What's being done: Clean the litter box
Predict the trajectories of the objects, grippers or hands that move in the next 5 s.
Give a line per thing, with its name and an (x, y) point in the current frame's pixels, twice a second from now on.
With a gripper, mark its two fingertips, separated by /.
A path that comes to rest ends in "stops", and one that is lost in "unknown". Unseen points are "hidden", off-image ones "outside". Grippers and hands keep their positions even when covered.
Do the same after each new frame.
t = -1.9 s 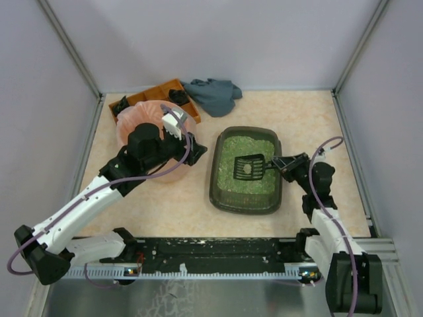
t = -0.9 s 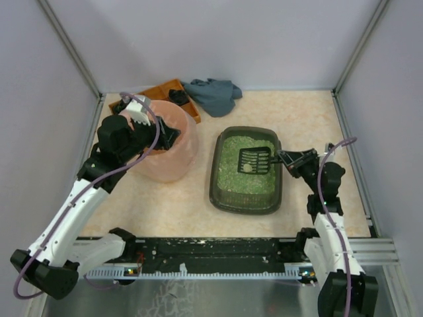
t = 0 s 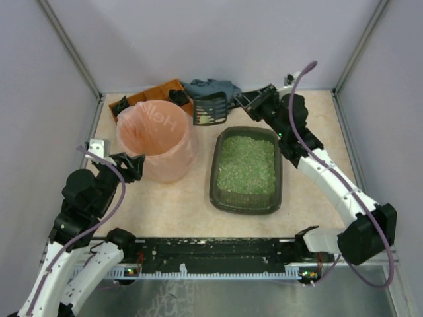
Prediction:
black slotted litter scoop: (214, 108) (172, 104) (164, 103) (199, 121) (235, 140) (253, 155) (257, 166) (244, 172) (234, 178) (233, 181) (247, 158)
green litter clump: (204, 120) (167, 118) (160, 135) hidden hidden hidden hidden hidden hidden hidden hidden
robot's left gripper: (127, 153)/(143, 154) (126, 163)/(142, 164) (126, 163)/(143, 164) (130, 158)/(147, 160) (152, 138)/(166, 141) (207, 151)/(219, 157) (206, 174)/(215, 179) (205, 180)/(212, 185) stops
robot's right gripper: (234, 95)/(235, 96) (181, 86)/(183, 86) (161, 89)/(163, 87) (176, 98)/(178, 97) (249, 116)/(250, 117) (271, 155)/(273, 155) (260, 152)/(263, 152) (238, 156)/(240, 155) (226, 161)/(226, 160) (226, 165)/(227, 164) (242, 142)/(243, 141)

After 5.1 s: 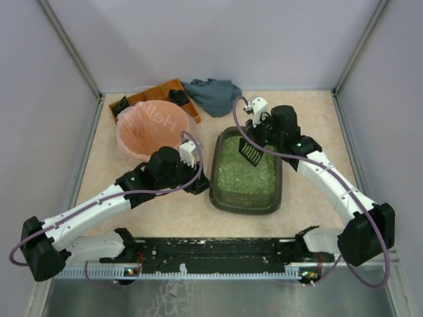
black slotted litter scoop: (252, 149) (236, 167) (234, 177) (232, 182) (232, 182) (233, 180) (235, 177) (241, 170) (242, 175) (236, 179) (234, 183)
robot's left gripper: (204, 180)/(212, 184) (204, 181)/(212, 185) (202, 184)/(209, 188) (201, 183)/(209, 187) (202, 183)/(209, 187) (202, 184)/(209, 188) (203, 184)/(210, 188) (203, 184)/(210, 188) (206, 187)/(212, 191) stops
robot's right gripper: (245, 135)/(247, 134) (231, 151)/(232, 150) (225, 162)/(226, 161) (225, 165)/(226, 164) (224, 164)/(225, 164) (229, 161)/(230, 160) (236, 154)/(236, 154) (239, 150)/(240, 149) (237, 157)/(238, 156) (229, 166)/(230, 165) (227, 170)/(228, 170)

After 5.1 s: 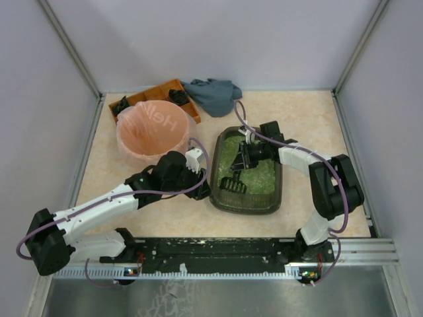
black slotted litter scoop: (234, 184) (235, 182) (237, 176) (244, 163) (252, 155) (250, 159) (240, 171) (235, 180) (235, 182) (235, 182) (236, 177)
robot's right gripper: (229, 171)/(230, 170) (233, 168)/(234, 168) (235, 160)/(236, 161) (245, 146)/(246, 146) (256, 133)/(258, 132) (243, 144)/(244, 143) (234, 158)/(235, 157) (227, 166)/(228, 165) (232, 169)/(233, 169) (235, 169)/(236, 169) (235, 160)/(236, 161)

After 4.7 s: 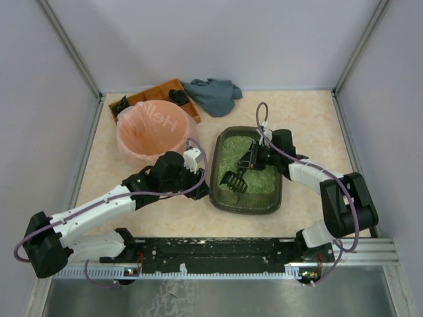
black slotted litter scoop: (235, 180) (236, 174) (239, 167) (246, 164) (254, 163) (257, 161) (259, 161) (258, 161) (260, 161) (261, 159) (258, 136)
green litter clump: hidden hidden (230, 168) (234, 166) (242, 162) (249, 161) (251, 163) (252, 167) (250, 170) (253, 164) (252, 140)
robot's left gripper: (204, 187)/(211, 191) (203, 187)/(209, 191) (202, 186)/(209, 190) (202, 186)/(208, 190) (202, 180)/(209, 185) (201, 166)/(211, 173) (196, 158)/(206, 164) (192, 153)/(202, 158) (190, 151)/(200, 156) (184, 146)/(194, 150) (158, 133)/(171, 138)
robot's right gripper: (235, 165)/(236, 165) (237, 156)/(238, 157) (244, 147)/(245, 148) (253, 142)/(254, 143) (273, 149)/(274, 150) (281, 147)/(281, 148) (281, 148)/(281, 149) (278, 148)/(278, 149) (276, 148)/(276, 149) (278, 150)/(279, 151) (288, 128)/(288, 129)

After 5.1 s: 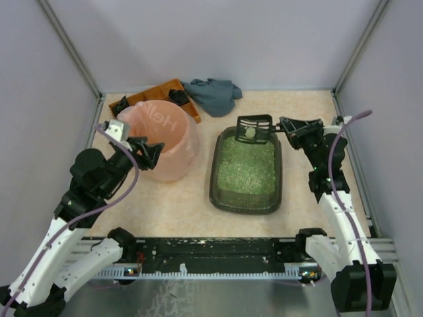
black slotted litter scoop: (257, 129) (206, 112) (174, 106) (161, 115) (179, 101) (239, 127) (256, 166) (254, 168) (252, 167) stops
green litter clump: (251, 133) (201, 118) (172, 117) hidden hidden hidden hidden hidden hidden hidden hidden
bin lined with pink bag: (158, 141) (158, 141) (158, 141) (158, 141) (158, 141) (159, 141) (162, 146) (149, 162) (131, 164) (133, 161) (139, 152)
robot's left gripper: (148, 137)/(163, 142) (134, 148)/(154, 152) (129, 150)/(151, 153) (129, 149)/(151, 152) (132, 149)/(153, 152) (155, 146)/(174, 153) (194, 157)/(208, 167) (190, 150)/(205, 159) (167, 147)/(186, 152) (157, 148)/(175, 150) (169, 147)/(174, 149)
robot's right gripper: (281, 118)/(282, 120) (226, 95)/(227, 97) (181, 85)/(183, 85) (155, 98)/(157, 97) (170, 76)/(172, 74) (245, 110)/(247, 110) (252, 147)/(254, 146) (251, 147)/(253, 146) stops

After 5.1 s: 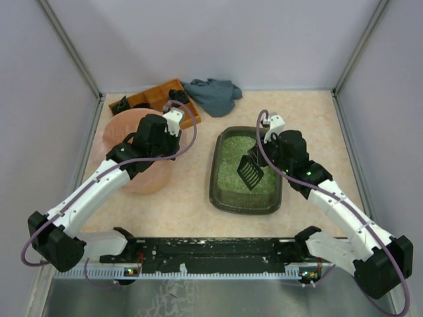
bin lined with pink bag: (141, 150) (153, 135) (148, 141) (145, 141) (152, 138) (160, 136) (165, 135) (171, 135) (176, 134) (179, 132) (180, 132)
robot's left gripper: (175, 146)/(179, 148) (194, 140)/(195, 141) (178, 143)/(188, 149) (171, 146)/(178, 150) (175, 144)/(181, 148) (187, 142)/(187, 142) (177, 137)/(186, 145) (186, 147)/(186, 147) (195, 147)/(195, 147) (188, 126)/(199, 137) (178, 132)/(190, 143)

